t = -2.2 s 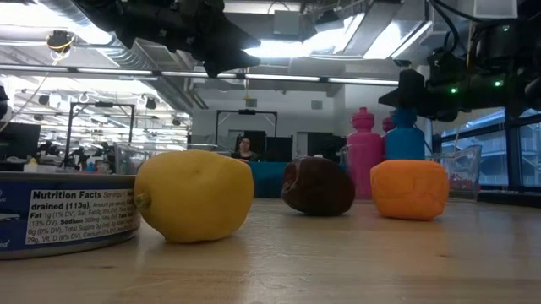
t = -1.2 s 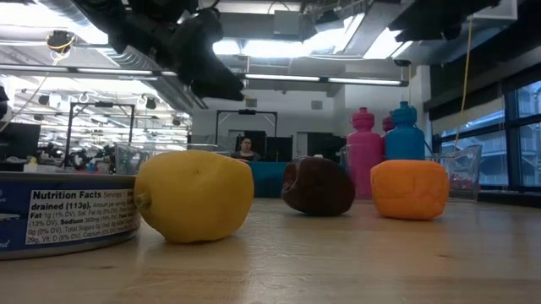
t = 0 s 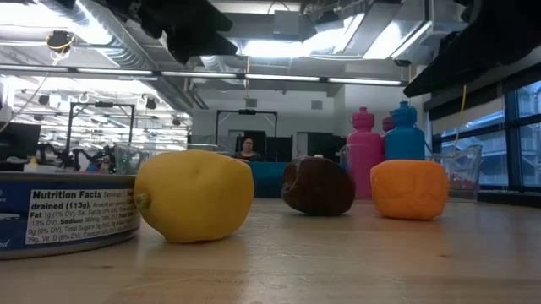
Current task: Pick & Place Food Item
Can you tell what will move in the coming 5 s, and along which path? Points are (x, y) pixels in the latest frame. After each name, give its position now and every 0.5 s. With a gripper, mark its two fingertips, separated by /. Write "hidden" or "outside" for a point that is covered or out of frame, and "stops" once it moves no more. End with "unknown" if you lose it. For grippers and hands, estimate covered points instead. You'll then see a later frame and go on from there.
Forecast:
orange toy fruit: (409, 190) (409, 190) (409, 188) (407, 183) (407, 181) (413, 181) (394, 144) (355, 81) (314, 19) (299, 25) (286, 30)
robot's left gripper: (234, 48)/(227, 25) (229, 46)/(224, 22) (229, 48)/(225, 26) (226, 54)/(222, 34) (225, 57)/(221, 38) (223, 60)/(220, 40) (223, 62)/(225, 45) (232, 78)/(241, 51) (248, 55)/(258, 5) (277, 49)/outside (283, 47)/outside
robot's right gripper: (425, 78)/(408, 95) (457, 70)/(418, 100) (451, 63)/(412, 95) (430, 167)/(402, 166) (392, 179)/(380, 175) (402, 194)/(392, 186) (394, 182)/(384, 174) (338, 83)/(331, 82) (296, 16)/(296, 19) (269, 20)/(275, 24) (267, 27)/(273, 29)

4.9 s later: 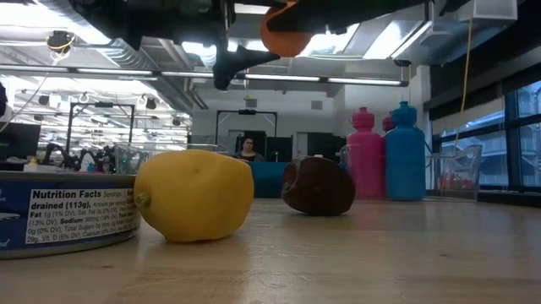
orange toy fruit: (287, 30) (285, 29) (287, 23) (289, 18) (284, 30) (269, 59) (257, 92) (272, 122) (285, 146) (283, 161) (280, 167)
robot's left gripper: (282, 49)/(286, 2) (282, 50)/(287, 5) (285, 37)/(287, 6) (285, 31)/(288, 3) (278, 49)/(281, 30) (270, 68)/(271, 53) (248, 106)/(254, 97) (265, 127)/(274, 123) (274, 147)/(285, 145) (271, 163)/(284, 162) (266, 167)/(280, 165)
robot's right gripper: (268, 27)/(274, 30) (266, 24)/(270, 27) (263, 10)/(267, 21) (275, 11)/(285, 11) (338, 12)/(344, 14) (376, 62)/(384, 73) (373, 61)/(382, 76) (364, 68)/(375, 84) (364, 71)/(371, 87) (366, 69)/(368, 87) (369, 66)/(367, 87)

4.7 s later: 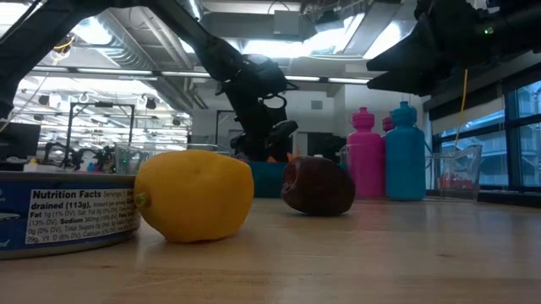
robot's left gripper: (268, 166)/(281, 165) (265, 166)/(280, 165) (264, 167)/(284, 165) (269, 155)/(287, 152) (272, 114)/(288, 111) (271, 103)/(281, 95) (262, 15)/outside (212, 18)/outside (193, 51)/(182, 18) (162, 92)/(149, 64) (122, 121)/(104, 99)
robot's right gripper: (367, 68)/(367, 87) (369, 66)/(367, 87) (369, 66)/(367, 87) (371, 66)/(366, 86) (368, 67)/(366, 83) (363, 62)/(362, 76) (353, 55)/(351, 69) (354, 45)/(348, 67) (350, 49)/(341, 81) (325, 39)/(316, 78) (292, 52)/(290, 87)

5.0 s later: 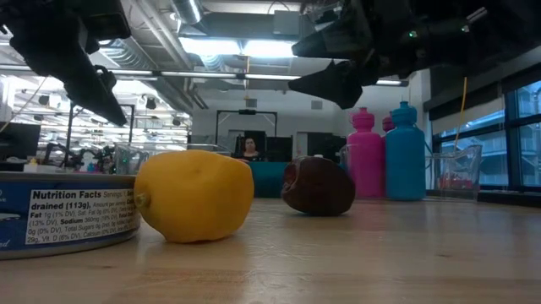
robot's left gripper: (122, 121)/(104, 99) (91, 155)/(65, 140) (97, 151)/(84, 144) (98, 164)/(90, 159) (105, 175)/(100, 172) (134, 181)/(133, 182) (152, 173)/(153, 172) (139, 134)/(141, 132) (137, 132)/(144, 125) (105, 158)/(123, 152) (112, 188)/(133, 173)
robot's right gripper: (292, 52)/(290, 87) (291, 55)/(288, 87) (293, 57)/(288, 89) (294, 60)/(288, 89) (295, 67)/(290, 94) (295, 67)/(290, 95) (296, 68)/(291, 96) (297, 73)/(291, 98) (297, 74)/(291, 98) (301, 72)/(290, 96) (303, 75)/(289, 96)

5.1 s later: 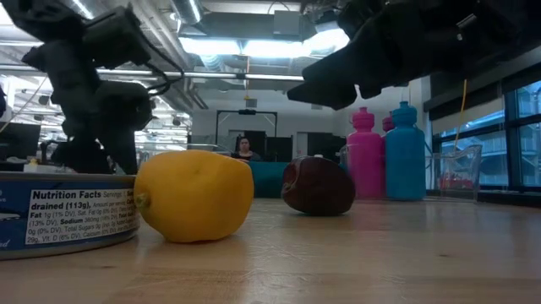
robot's left gripper: (114, 191)/(135, 174) (117, 197)/(138, 178) (127, 193)/(148, 173) (127, 205)/(148, 187) (129, 203)/(139, 194) (126, 203)/(128, 200) (135, 197)/(135, 197) (148, 177)/(148, 177) (154, 166)/(155, 166) (177, 132)/(181, 115) (183, 113)/(181, 78)
robot's right gripper: (303, 75)/(288, 97) (301, 78)/(288, 98) (301, 78)/(288, 99) (299, 79)/(287, 100) (299, 79)/(287, 100) (299, 79)/(287, 100) (299, 79)/(287, 100) (299, 79)/(288, 100) (299, 79)/(288, 100) (299, 79)/(288, 100) (288, 74)/(281, 98)

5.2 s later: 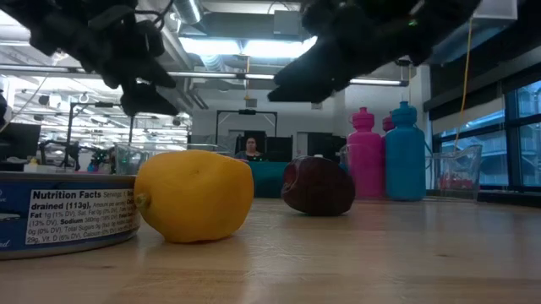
robot's left gripper: (177, 114)/(176, 89) (170, 94)/(168, 63) (178, 90)/(176, 55) (124, 144)/(118, 115) (119, 162)/(106, 148) (124, 182)/(100, 183) (144, 196)/(119, 204) (175, 192)/(165, 202) (193, 191)/(184, 199) (204, 182)/(197, 188) (202, 184)/(196, 189)
robot's right gripper: (275, 81)/(270, 99) (252, 99)/(250, 117) (255, 96)/(249, 116) (256, 96)/(249, 116) (256, 96)/(249, 116) (255, 97)/(249, 117) (256, 97)/(250, 117) (259, 103)/(252, 123) (265, 117)/(259, 135) (261, 136)/(258, 148) (252, 153)/(249, 155)

